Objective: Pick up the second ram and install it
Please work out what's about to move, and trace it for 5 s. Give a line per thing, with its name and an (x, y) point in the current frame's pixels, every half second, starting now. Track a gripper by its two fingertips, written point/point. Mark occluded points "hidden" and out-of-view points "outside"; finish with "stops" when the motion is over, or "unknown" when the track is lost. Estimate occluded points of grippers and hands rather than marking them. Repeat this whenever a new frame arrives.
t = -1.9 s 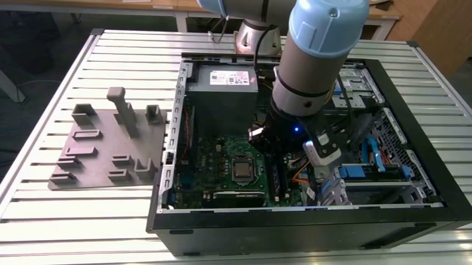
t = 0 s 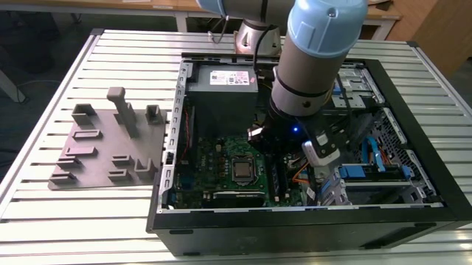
gripper: (275, 161)/(273, 161) (275, 161)/(273, 161) (274, 162)/(272, 162) (274, 163)/(272, 163) (274, 163)/(272, 163) (276, 162)/(271, 162) (278, 156)/(273, 156) (277, 151)/(276, 151) stops

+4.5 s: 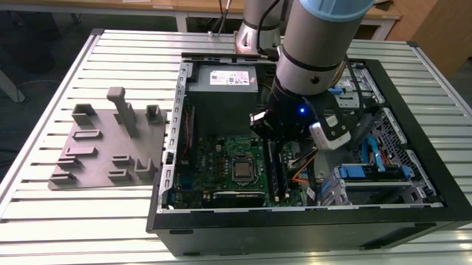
gripper: (277, 149)/(277, 149) (277, 149)/(277, 149) (276, 148)/(275, 148) (274, 143)/(274, 143) (272, 143)/(272, 143) (272, 145)/(272, 145) (272, 145)/(272, 145) (273, 145)/(273, 145) (274, 152)/(274, 152) (275, 160)/(275, 160) (276, 168)/(276, 168)

